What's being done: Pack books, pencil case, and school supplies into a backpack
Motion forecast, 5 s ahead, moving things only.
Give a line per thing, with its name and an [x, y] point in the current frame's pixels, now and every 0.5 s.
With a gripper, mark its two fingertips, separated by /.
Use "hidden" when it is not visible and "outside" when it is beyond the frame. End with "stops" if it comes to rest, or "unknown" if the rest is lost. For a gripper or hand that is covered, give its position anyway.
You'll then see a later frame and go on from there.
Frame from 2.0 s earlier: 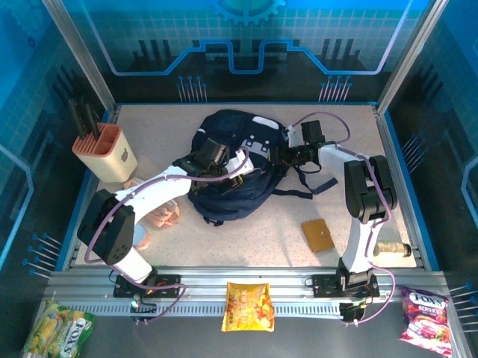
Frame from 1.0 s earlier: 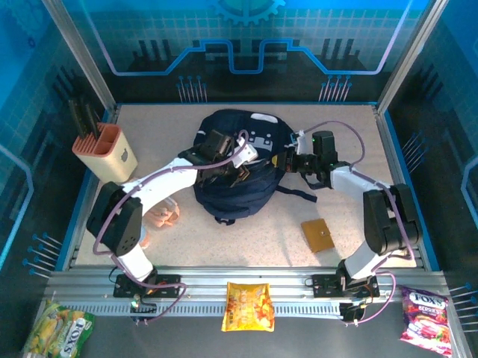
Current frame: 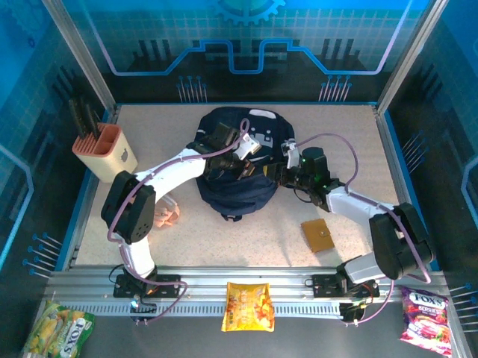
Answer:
navy blue backpack: [244, 160] [244, 160] [245, 158] [245, 158] [245, 158] [243, 158] [239, 156] stops
left gripper: [252, 171]/[249, 174] [252, 170]/[249, 173] [256, 164]/[253, 167] [253, 166]/[250, 169] [253, 166]/[250, 169] [256, 164]/[251, 172] [253, 165]/[251, 180] [253, 176]/[255, 192] [254, 175]/[259, 188] [253, 174]/[257, 183] [251, 178]/[253, 183]
right gripper: [264, 169]/[264, 172] [258, 173]/[258, 177] [268, 173]/[268, 177] [276, 157]/[273, 169] [269, 154]/[279, 169] [263, 153]/[273, 169] [256, 159]/[265, 170] [252, 162]/[261, 171] stops

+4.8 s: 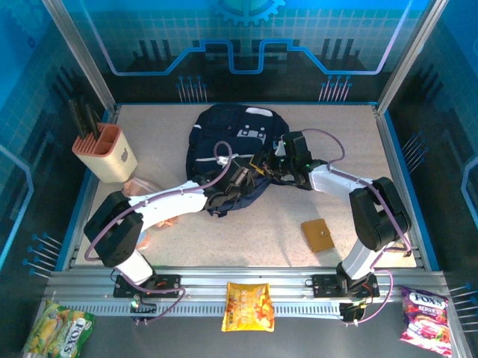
navy blue backpack: [236, 155] [236, 155] [242, 157] [248, 160] [252, 161] [253, 161] [261, 162] stops
left gripper: [252, 177]/[254, 182] [250, 180]/[252, 183] [244, 182]/[245, 186] [244, 185]/[244, 189] [263, 189]/[261, 192] [259, 189]/[258, 193] [242, 186]/[241, 189] [230, 177]/[229, 181] [224, 163]/[224, 167] [222, 151]/[222, 156] [198, 158]/[201, 168]
right gripper: [252, 163]/[260, 171] [252, 163]/[260, 171] [260, 162]/[268, 172] [266, 162]/[274, 174] [266, 168]/[273, 179] [268, 168]/[276, 179] [279, 160]/[285, 171] [277, 156]/[285, 166] [277, 156]/[284, 166] [276, 157]/[283, 167] [283, 156]/[284, 167]

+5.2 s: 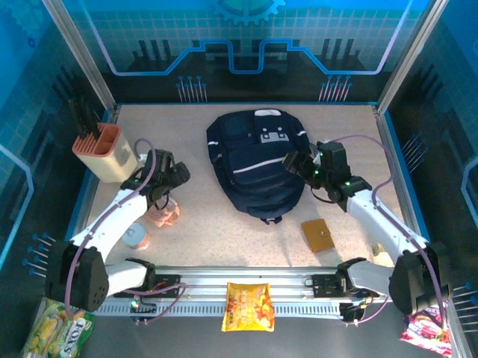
pink pencil case: [150, 202] [150, 202] [170, 200] [185, 198] [185, 197] [185, 197] [189, 187] [194, 175] [197, 166] [206, 159] [242, 148]
left gripper: [184, 165]/[188, 178] [178, 181]/[184, 193] [191, 174]/[184, 192] [199, 170]/[183, 191] [187, 175]/[173, 193] [174, 180]/[164, 195] [174, 174]/[167, 186] [177, 165]/[173, 174] [180, 159]/[177, 166] [182, 154]/[176, 169] [203, 156]/[193, 178]
right gripper: [287, 154]/[284, 166] [295, 159]/[292, 172] [287, 158]/[284, 172] [280, 158]/[277, 171] [277, 157]/[274, 171] [274, 157]/[271, 171] [252, 162]/[250, 175] [226, 169]/[226, 180] [211, 174]/[211, 183] [219, 169]/[219, 177] [252, 161]/[251, 169]

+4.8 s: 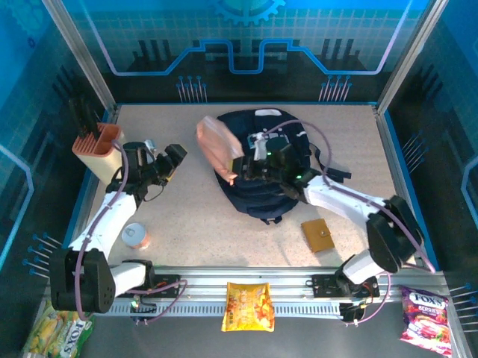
pink pencil case: [220, 148] [277, 147] [323, 146] [326, 150] [329, 154] [325, 158] [310, 163] [296, 168] [283, 169] [276, 162] [272, 154]
left gripper: [184, 148]/[173, 173] [232, 168]/[223, 185] [271, 183]/[262, 193] [268, 176]/[261, 184] [266, 169]/[261, 174] [265, 164]/[262, 167] [268, 161]/[264, 165] [270, 158]/[267, 162] [271, 156]/[267, 160] stops
right gripper: [232, 161]/[232, 169] [281, 162]/[279, 169] [321, 163]/[318, 170] [323, 166]/[320, 173] [326, 169]/[323, 177] [322, 172]/[319, 179] [310, 172]/[307, 179] [298, 173]/[294, 179] [286, 172]/[283, 178] [279, 168]/[276, 175] [273, 163]/[274, 171]

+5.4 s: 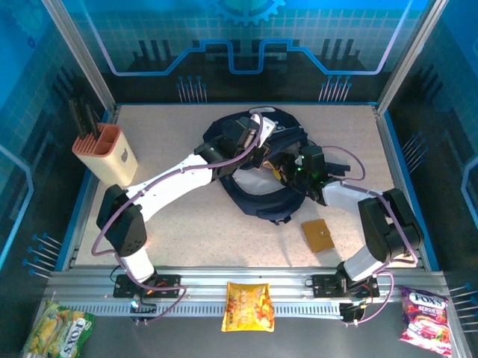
navy blue backpack: [258, 163] [258, 163] [258, 163] [258, 163] [259, 163] [259, 163] [259, 163] [258, 162] [253, 161] [246, 158] [238, 154]
left gripper: [267, 154]/[263, 158] [266, 153]/[262, 158] [265, 153]/[261, 157] [270, 157]/[265, 168] [246, 147]/[243, 162] [224, 142]/[221, 157] [222, 146]/[217, 159] [224, 150]/[220, 157] [219, 151]/[215, 157] [214, 157]/[211, 161] [210, 164]/[207, 168]
right gripper: [269, 160]/[273, 169] [269, 156]/[274, 166] [278, 161]/[283, 174] [295, 163]/[296, 178] [299, 160]/[296, 176] [291, 161]/[288, 176] [284, 164]/[282, 178] [279, 163]/[277, 178] [272, 160]/[270, 174] [270, 148]/[267, 163] [264, 141]/[262, 157]

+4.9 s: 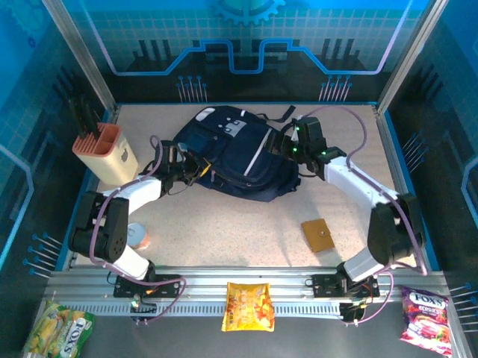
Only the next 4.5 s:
right gripper: [270, 134]/[267, 150] [238, 163]/[238, 179] [215, 175]/[216, 189] [211, 173]/[214, 183] [211, 174]/[213, 181] [212, 175]/[214, 179] [215, 176]/[217, 180] [227, 181]/[229, 185] [227, 181]/[229, 185] [223, 180]/[225, 185]

